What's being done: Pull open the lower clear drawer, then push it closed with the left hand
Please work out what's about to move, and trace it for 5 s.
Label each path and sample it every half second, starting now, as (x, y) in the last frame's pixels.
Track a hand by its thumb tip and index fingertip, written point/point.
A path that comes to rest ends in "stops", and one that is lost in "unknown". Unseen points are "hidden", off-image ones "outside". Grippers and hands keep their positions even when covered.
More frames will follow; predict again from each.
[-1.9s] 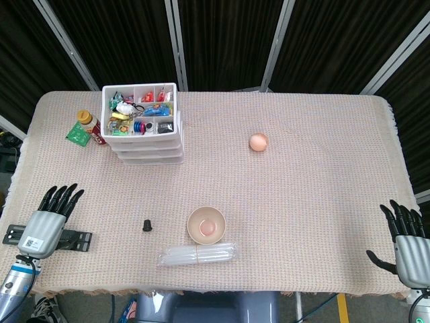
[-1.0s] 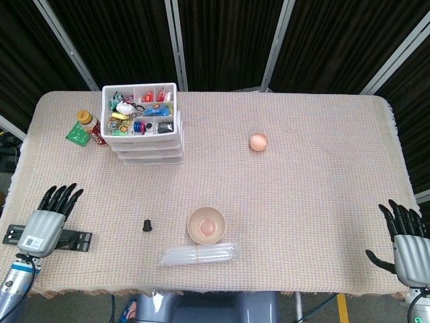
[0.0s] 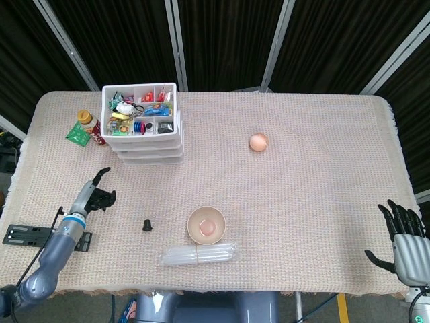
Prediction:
lower clear plastic drawer: (153, 150) (153, 150) (153, 150) (153, 150) (153, 150) (154, 151) (154, 155) (155, 158) (155, 159) (155, 159) (156, 163)
left robot hand: (114, 191)/(110, 168) (138, 177)/(139, 160) (146, 177)/(147, 163) (156, 178)/(156, 164) (163, 176)/(163, 163) (164, 175)/(164, 162) (165, 179)/(167, 166) (157, 188)/(161, 173) (144, 188)/(152, 174) (131, 183)/(137, 167) (130, 187)/(136, 175)

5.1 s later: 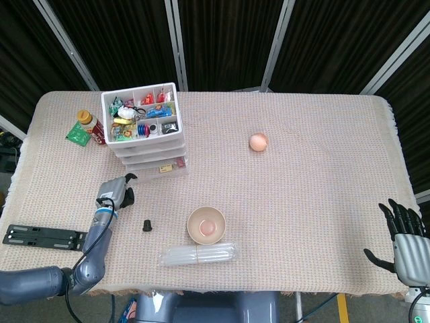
lower clear plastic drawer: (156, 164) (155, 177) stops
small black rubber cap: (147, 225) (147, 225) (147, 225) (147, 225) (147, 225) (147, 225) (148, 225) (148, 225) (152, 205) (152, 177) (162, 174)
left robot hand: (130, 188)/(137, 178) (122, 197)/(130, 188) (132, 210)/(132, 179) (133, 224)/(141, 196) (136, 235)/(148, 214) (142, 236)/(155, 217) (146, 230)/(155, 217) (146, 231)/(155, 218) (148, 210)/(157, 197) (148, 184)/(156, 169) (143, 188)/(155, 164)

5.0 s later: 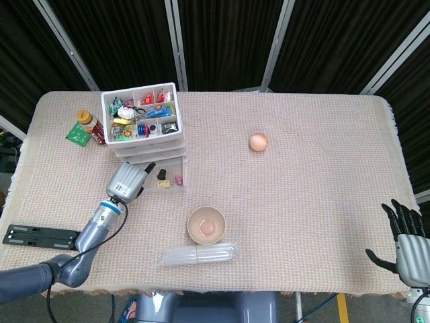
lower clear plastic drawer: (155, 177) (155, 177) (155, 177) (155, 176) (153, 173) (150, 164) (149, 158) (149, 155) (151, 152) (152, 151) (152, 147)
white drawer cabinet with top tray: (145, 125) (145, 125) (145, 125) (145, 124) (145, 123) (144, 114) (144, 109) stops
small black rubber cap: (162, 174) (165, 175) (161, 174) (163, 174) (161, 171) (158, 162) (158, 156) (157, 153) (157, 149) (158, 148) (159, 144)
left robot hand: (143, 188)/(155, 164) (145, 205)/(150, 194) (149, 214)/(155, 196) (153, 213)/(157, 193) (152, 206)/(156, 186) (151, 195)/(153, 175) (152, 188)/(153, 169) (155, 184)/(150, 166) (160, 185)/(158, 164) (159, 184)/(158, 162) (150, 179)/(148, 157)

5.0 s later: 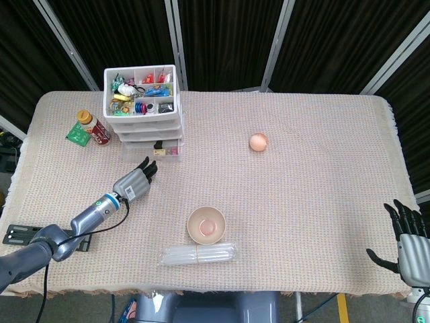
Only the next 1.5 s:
lower clear plastic drawer: (152, 147) (153, 141) (153, 135) (153, 135)
left robot hand: (150, 179)/(148, 157) (148, 172)/(146, 151) (150, 161)/(140, 143) (157, 174)/(163, 157)

